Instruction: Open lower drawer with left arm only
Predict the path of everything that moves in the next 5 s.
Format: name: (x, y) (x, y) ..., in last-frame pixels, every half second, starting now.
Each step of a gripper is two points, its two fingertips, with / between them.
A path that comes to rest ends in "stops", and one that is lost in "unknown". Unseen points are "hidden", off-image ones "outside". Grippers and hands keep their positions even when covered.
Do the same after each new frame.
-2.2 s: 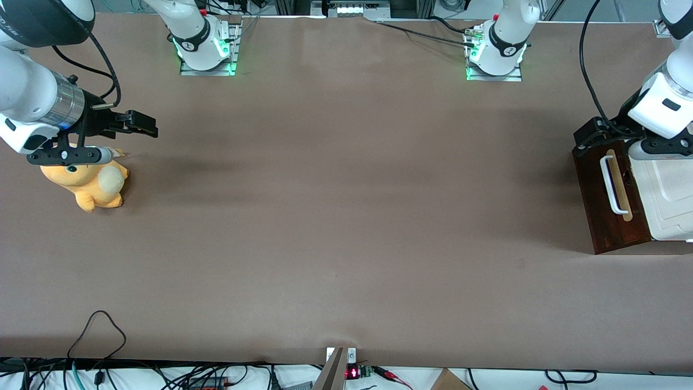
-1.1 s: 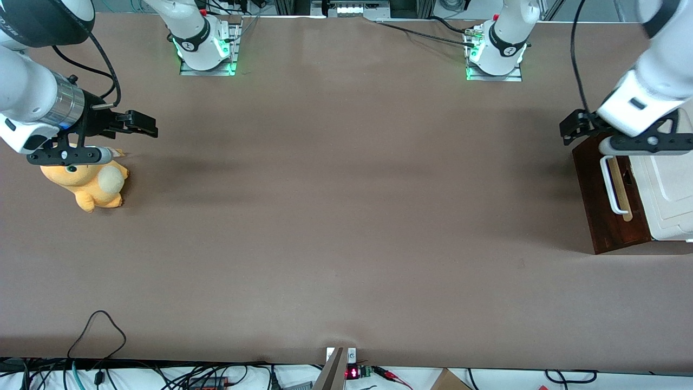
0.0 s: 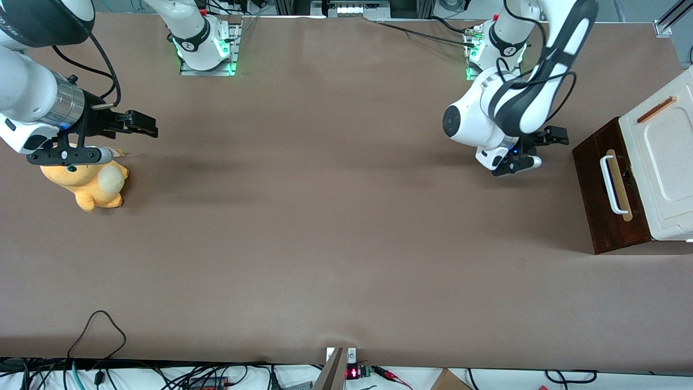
gripper: (537, 152)/(567, 142) (549, 153)/(580, 142) (571, 162)/(601, 153) (586, 176)/(614, 172) (592, 176)/(619, 172) (597, 175)/(621, 169) (601, 175)/(620, 169) (604, 175)/(621, 170) (608, 174)/(618, 171) stops

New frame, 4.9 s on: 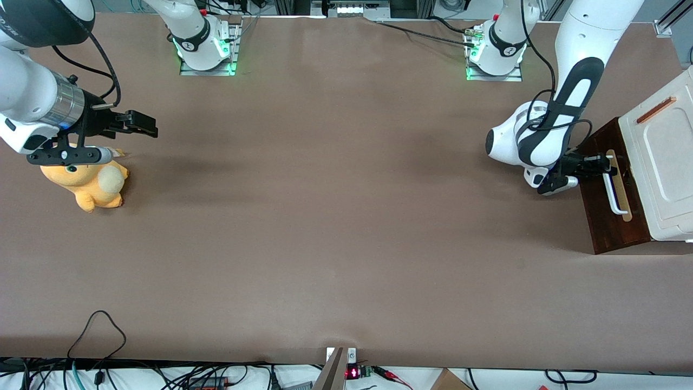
dark wooden lower drawer with white handle: (626, 184) (624, 184) (617, 185) (608, 185) (604, 186) stops
gripper: (612, 174)/(618, 172) (610, 174)/(616, 173) (601, 176)/(606, 174) (590, 177)/(595, 175) (586, 177)/(591, 175) (582, 177)/(587, 176) (569, 184)/(578, 181) (538, 181)/(566, 169) (523, 167)/(562, 152) (550, 145)/(597, 134) (578, 136)/(622, 131)

